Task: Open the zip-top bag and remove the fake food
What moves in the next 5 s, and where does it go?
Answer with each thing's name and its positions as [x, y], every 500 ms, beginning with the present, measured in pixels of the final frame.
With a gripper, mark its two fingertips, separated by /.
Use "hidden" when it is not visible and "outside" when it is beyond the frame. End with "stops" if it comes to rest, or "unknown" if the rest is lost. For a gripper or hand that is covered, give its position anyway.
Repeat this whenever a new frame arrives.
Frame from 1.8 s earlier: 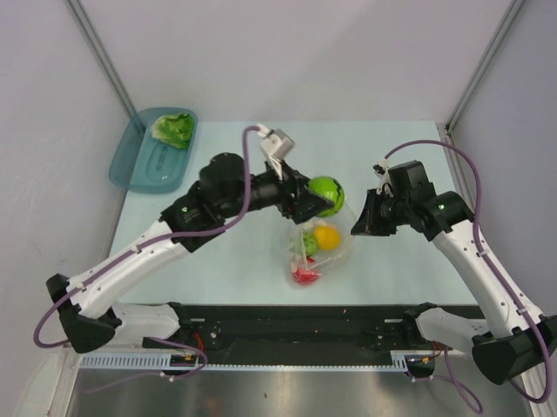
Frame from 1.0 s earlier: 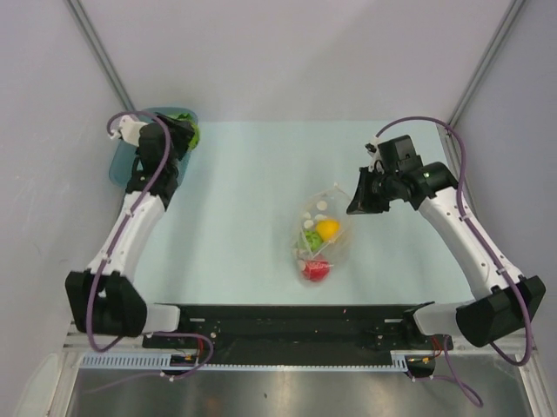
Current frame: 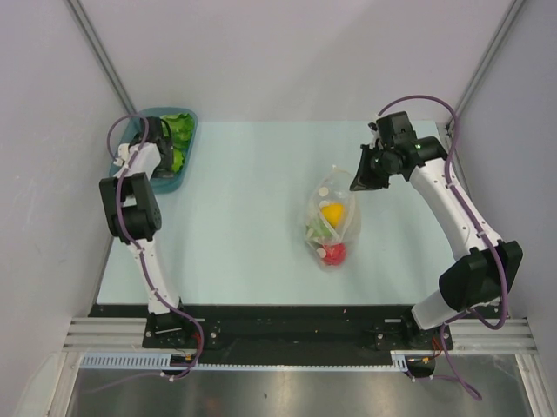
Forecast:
clear zip-top bag: [332, 217] [332, 221] [326, 227] [314, 231] [311, 238] [312, 245] [311, 249] [313, 249] [315, 245] stops
bumpy green fake fruit: [319, 229] [321, 230] [321, 233] [314, 236] [306, 241] [303, 243] [305, 243] [307, 243] [317, 234] [323, 216] [281, 158]
yellow fake fruit: [332, 214] [334, 214] [341, 218] [332, 219] [326, 229] [326, 236] [331, 242] [331, 244] [327, 247] [322, 246] [321, 244]
red fake fruit: [332, 253] [332, 254] [330, 257] [325, 258] [313, 265] [306, 268] stops
robot's left gripper: [171, 173]/[169, 150] [175, 168]/[178, 141] [253, 167]/[265, 156] [312, 210]/[316, 210] [314, 225]/[316, 226] [306, 237]/[315, 239] [294, 239]/[315, 245] [297, 240]/[315, 246] [307, 230]/[323, 237] [318, 215]/[332, 225] [271, 159]/[284, 154]
robot's right gripper: [352, 188]/[352, 188] [351, 192]/[351, 192] [347, 207]/[347, 207] [328, 199]/[328, 199] [326, 216]/[326, 216] [333, 217]/[333, 217] [336, 222]/[336, 222] [338, 225]/[338, 225] [343, 229]/[343, 229] [346, 230]/[346, 230] [347, 231]/[347, 231]

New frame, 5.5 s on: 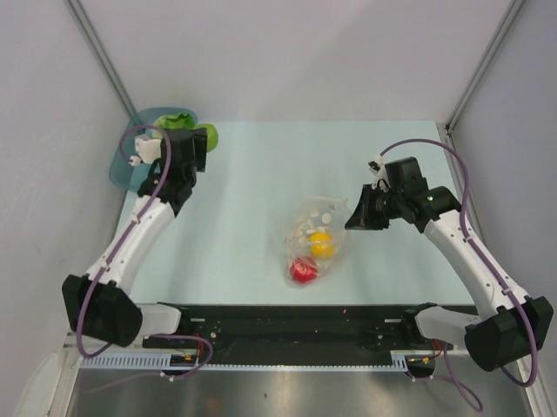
clear zip-top bag: [316, 240] [315, 239] [316, 237] [315, 237] [316, 235] [316, 235] [313, 238] [313, 244] [314, 248] [320, 253] [324, 253]
bumpy green fake fruit: [204, 137] [179, 153] [170, 168] [172, 173] stops
yellow fake fruit: [321, 244] [322, 243] [322, 242] [322, 241] [322, 239] [322, 238] [321, 238] [322, 238] [323, 241] [331, 248] [338, 252]
robot's left gripper: [201, 148]/[202, 130] [163, 164]/[159, 148] [170, 175]/[168, 160] [171, 181]/[169, 158] [177, 167]/[178, 141] [285, 186]/[293, 180] [328, 212]/[335, 212] [320, 220]/[325, 220] [319, 232]/[328, 232] [316, 239]/[335, 240] [323, 249]/[344, 252]
robot's right gripper: [347, 226]/[347, 226] [348, 223]/[348, 223] [344, 216]/[344, 216] [340, 214]/[340, 214] [341, 212]/[341, 212] [338, 215]/[338, 215] [335, 215]/[335, 215] [336, 220]/[336, 220] [339, 221]/[339, 221] [340, 223]/[340, 223] [348, 235]/[348, 235]

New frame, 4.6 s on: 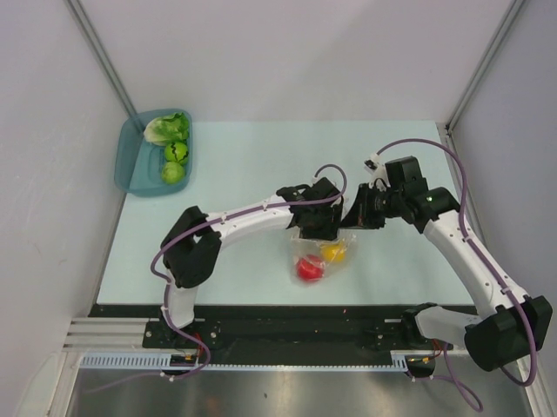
clear zip-top bag: [322, 254] [324, 253] [326, 252] [324, 249] [321, 245] [321, 244] [323, 241] [324, 239] [324, 237] [325, 233] [324, 230]
yellow fake fruit: [333, 249] [340, 253] [344, 255] [336, 250] [325, 241] [335, 233] [334, 212] [293, 180] [186, 136] [156, 148] [145, 139]
robot's left gripper: [318, 241]/[337, 243] [324, 250]/[345, 253] [333, 250]/[351, 253] [327, 245]/[339, 248] [314, 237]/[326, 241] [325, 229]/[337, 235] [327, 221]/[338, 229] [289, 165]/[301, 169] [185, 140]/[187, 128] [153, 157]/[149, 145] [148, 149]/[143, 138]
robot's right gripper: [341, 225]/[341, 225] [349, 236]/[349, 236] [351, 236]/[351, 236] [352, 236]/[352, 236] [352, 236]/[352, 236] [352, 233]/[352, 233] [356, 235]/[356, 235] [357, 234]/[357, 234] [356, 231]/[356, 231] [359, 220]/[359, 220] [355, 214]/[355, 214]

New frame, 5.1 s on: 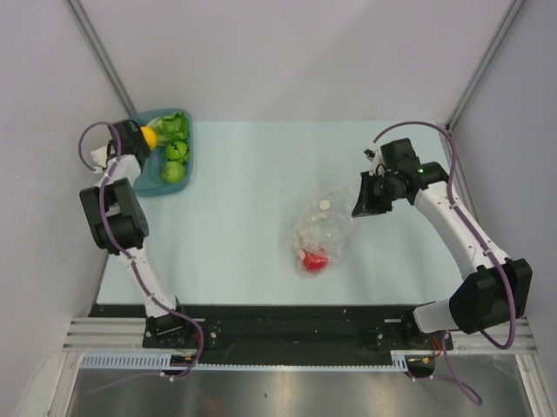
clear zip-top bag: [324, 230] [323, 229] [320, 228] [317, 228] [313, 230] [314, 237] [315, 244] [317, 252] [314, 261] [315, 258] [318, 258]
yellow fake fruit: [144, 138] [144, 153] [141, 157] stops
red fake fruit: [314, 258] [315, 257] [315, 256] [314, 256] [313, 257] [314, 257] [315, 259] [312, 265] [305, 274] [308, 273] [315, 272]
robot's left gripper: [146, 146]/[140, 136] [149, 161]/[141, 144] [157, 159]/[152, 136] [259, 171]/[275, 160] [317, 193]/[324, 195] [314, 224]/[316, 225] [319, 236]/[324, 238] [316, 248]/[326, 254] [304, 255]/[322, 267] [308, 230]/[327, 239] [306, 253]/[326, 263]
robot's right gripper: [354, 214]/[354, 214] [352, 211]/[352, 211] [350, 212]/[350, 212] [338, 204]/[338, 204] [333, 209]/[333, 209] [334, 215]/[334, 215] [338, 222]/[338, 222] [343, 234]/[343, 234] [346, 242]/[346, 242] [337, 204]/[337, 204] [343, 228]/[343, 228]

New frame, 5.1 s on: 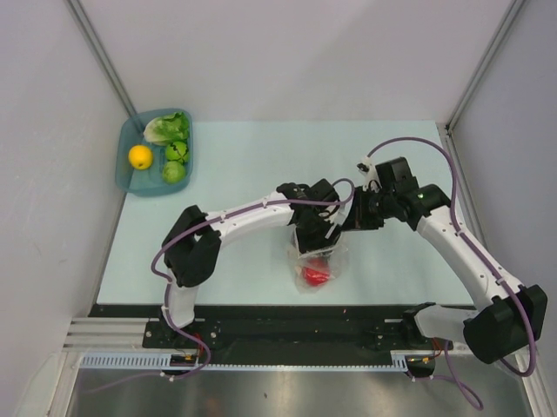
clear zip-top bag: [319, 258] [319, 266] [320, 275] [320, 272] [323, 265] [318, 256] [317, 249] [319, 248] [321, 244] [325, 234] [325, 230]
red fake fruit: [316, 272] [312, 285] [306, 294] [309, 277] [312, 252] [321, 233] [324, 212] [295, 178] [212, 132] [151, 155] [146, 169]
robot's left gripper: [306, 254]/[326, 264] [306, 270]/[324, 280] [308, 287]/[321, 296] [314, 262]/[329, 273] [312, 239]/[328, 251] [310, 225]/[326, 236] [331, 201]/[349, 208] [298, 153]/[313, 158] [189, 123]/[200, 108] [135, 168]/[135, 149] [136, 180]/[135, 163]
robot's right gripper: [343, 228]/[343, 228] [346, 233]/[346, 233] [349, 239]/[349, 239] [350, 234]/[350, 234] [350, 223]/[350, 223] [354, 222]/[354, 222] [351, 225]/[351, 225] [355, 228]/[355, 228] [356, 219]/[356, 219] [360, 206]/[360, 206] [356, 200]/[356, 200]

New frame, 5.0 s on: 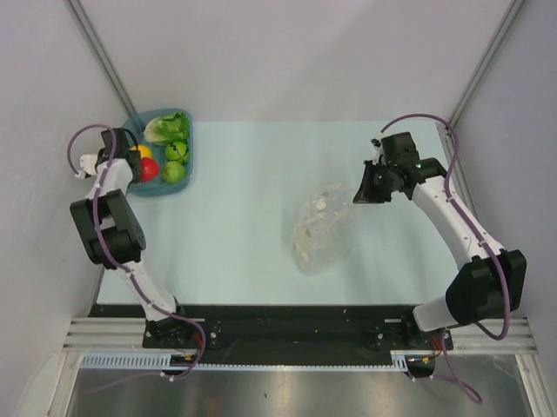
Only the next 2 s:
clear zip-top bag: [325, 230] [325, 225] [360, 200] [340, 184] [326, 174]
red fake fruit: [146, 169] [149, 178] [150, 181] hidden hidden
robot's left gripper: [136, 180]/[135, 163] [134, 183]/[133, 157] [152, 161]/[159, 136] [191, 147]/[201, 123] [270, 158]/[293, 146]
robot's right gripper: [356, 200]/[356, 200] [357, 196]/[357, 196] [390, 177]/[390, 177] [334, 153]/[350, 158] [331, 198]/[362, 201]

